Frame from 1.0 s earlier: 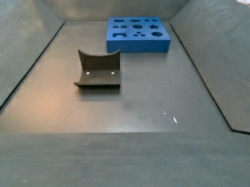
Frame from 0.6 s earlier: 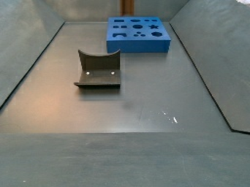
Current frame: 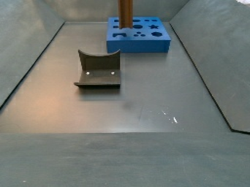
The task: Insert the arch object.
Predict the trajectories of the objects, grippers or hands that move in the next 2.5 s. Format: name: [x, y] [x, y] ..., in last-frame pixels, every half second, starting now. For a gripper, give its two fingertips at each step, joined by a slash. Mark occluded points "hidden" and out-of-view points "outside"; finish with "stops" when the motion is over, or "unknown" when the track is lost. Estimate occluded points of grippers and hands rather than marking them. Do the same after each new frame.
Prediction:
brown arch peg: [126, 12] [123, 16] [118, 17] [118, 17] [118, 18] [118, 19]
robot gripper: outside [114, 1]/[131, 0] [108, 1]/[125, 1] [108, 1]/[125, 1] [108, 3]/[126, 3] [109, 7]/[126, 6]

